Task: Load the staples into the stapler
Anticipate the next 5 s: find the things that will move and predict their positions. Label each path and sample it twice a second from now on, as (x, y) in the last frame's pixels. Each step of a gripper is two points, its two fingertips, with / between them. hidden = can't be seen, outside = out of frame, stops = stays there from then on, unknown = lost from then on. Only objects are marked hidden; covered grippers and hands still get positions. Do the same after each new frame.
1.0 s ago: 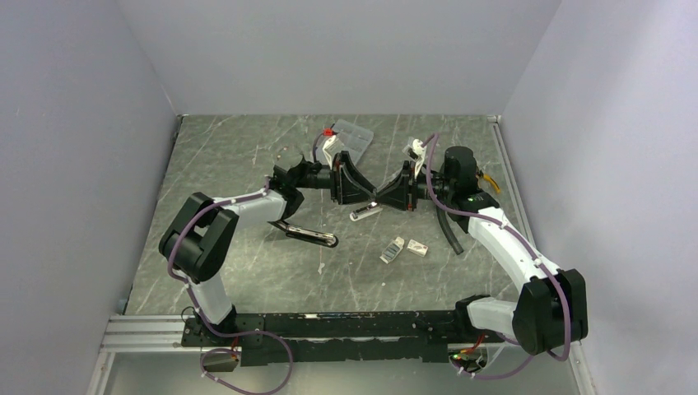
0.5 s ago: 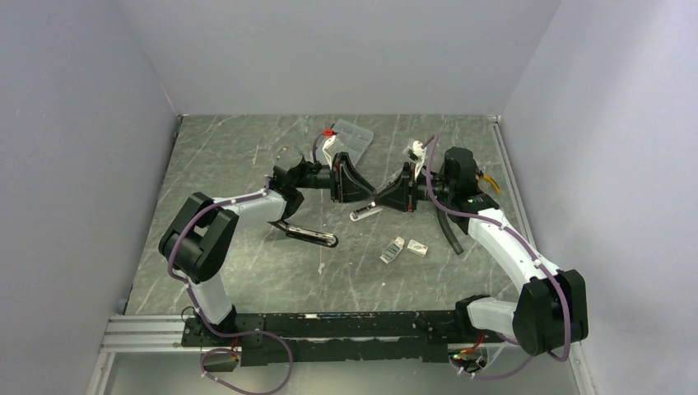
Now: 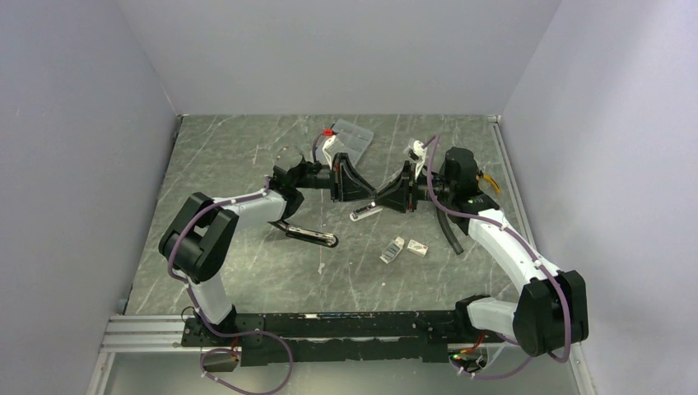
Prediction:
robot's left gripper: (376, 193)/(376, 195) (370, 201)/(370, 203) (335, 211)/(335, 214) (321, 232)/(320, 235) stops
robot's right gripper: (375, 200)/(376, 195) (379, 213)/(385, 198) (392, 215)/(399, 199) (398, 211)/(406, 195) stops

